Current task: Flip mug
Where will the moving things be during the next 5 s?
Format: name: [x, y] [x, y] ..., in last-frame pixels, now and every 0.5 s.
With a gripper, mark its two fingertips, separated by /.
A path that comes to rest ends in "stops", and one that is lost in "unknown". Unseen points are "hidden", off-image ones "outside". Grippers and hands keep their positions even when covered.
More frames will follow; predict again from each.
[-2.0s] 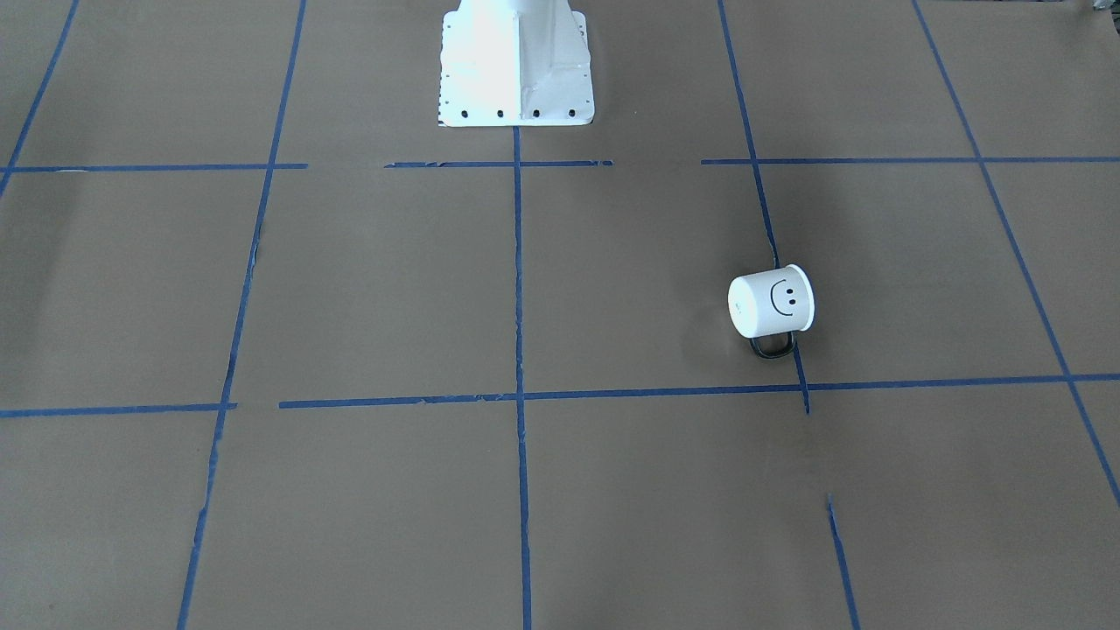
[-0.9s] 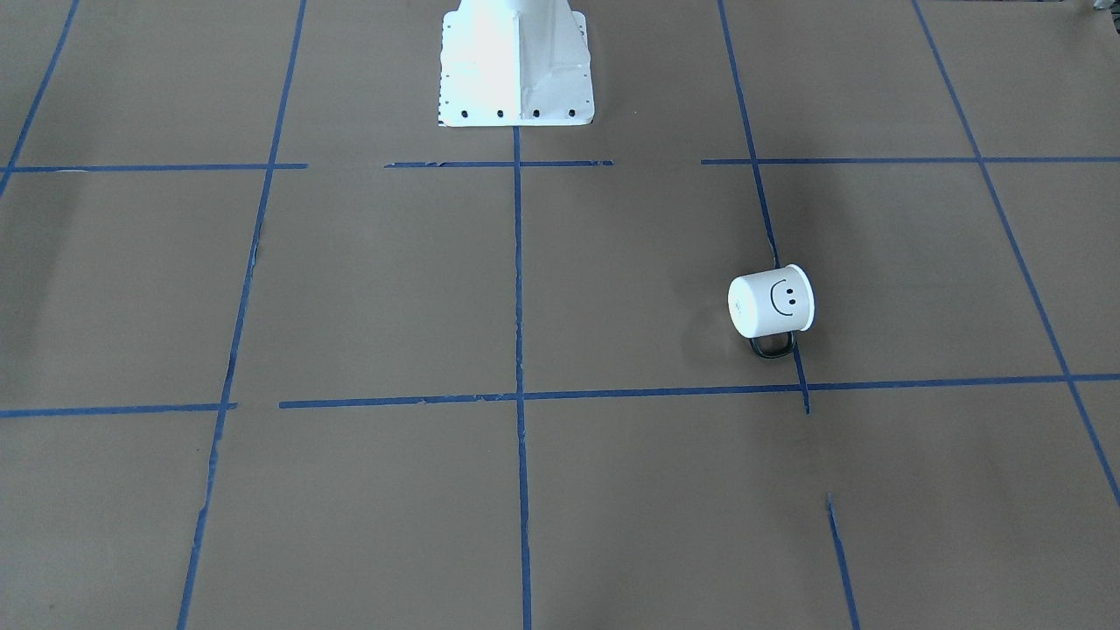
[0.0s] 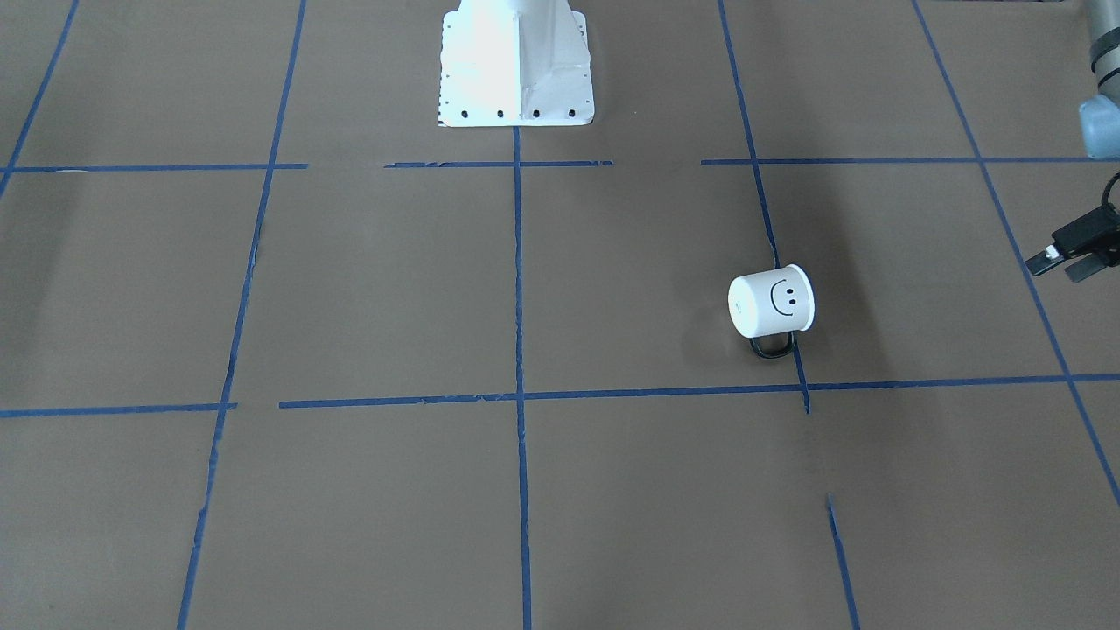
white smiley mug with black handle: [772, 304] [772, 304] [772, 304] [772, 304] [772, 304] [772, 304] [772, 304] [755, 296] [708, 307] [645, 324] [562, 348]
robot's left gripper: [1068, 276]/[1031, 270] [959, 301]/[926, 296] [902, 293]/[885, 286] [839, 283]/[840, 270] [794, 288]/[793, 276] [784, 296]/[782, 285] [776, 293]/[777, 282] [772, 292]/[772, 291] [745, 294]/[745, 293] [651, 331]/[649, 331] [545, 345]/[541, 345]

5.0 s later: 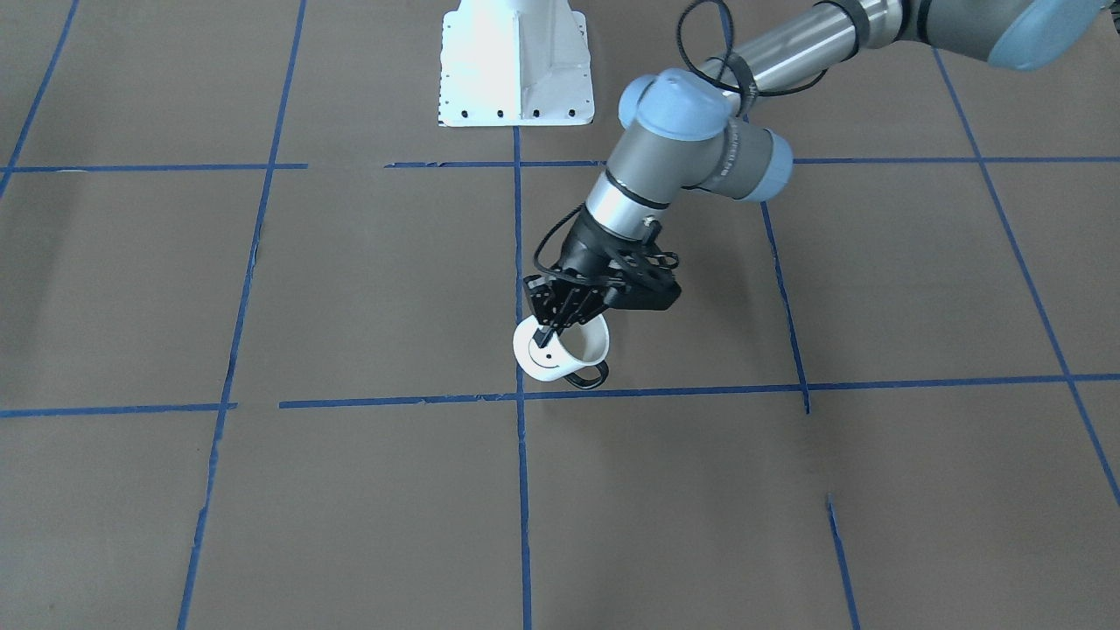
white smiley mug with black handle: [562, 348] [520, 337] [520, 317] stops
robot's left gripper: [545, 345]/[541, 345] [490, 342]/[485, 342] [490, 327]/[485, 327] [488, 328]/[483, 329] [490, 329]/[486, 330] [493, 331]/[489, 331] [515, 330]/[482, 334] [539, 314]/[471, 321] [632, 301]/[551, 304] [884, 310]/[794, 305] outside/[1111, 262]

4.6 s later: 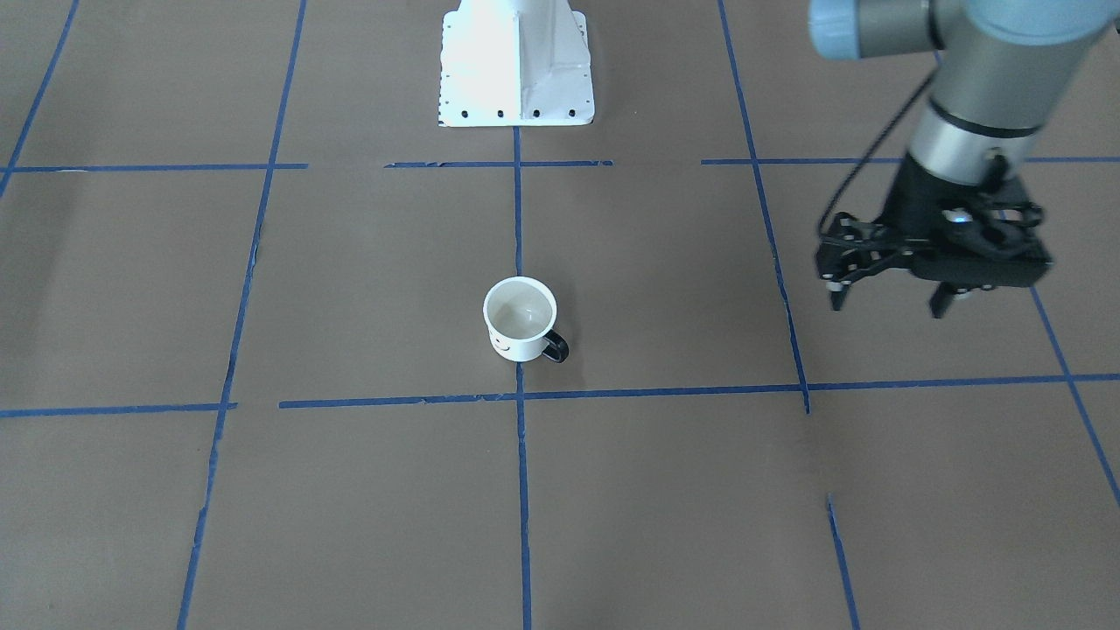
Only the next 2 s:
robot's left gripper: [930, 311]/[838, 304] outside outside outside outside

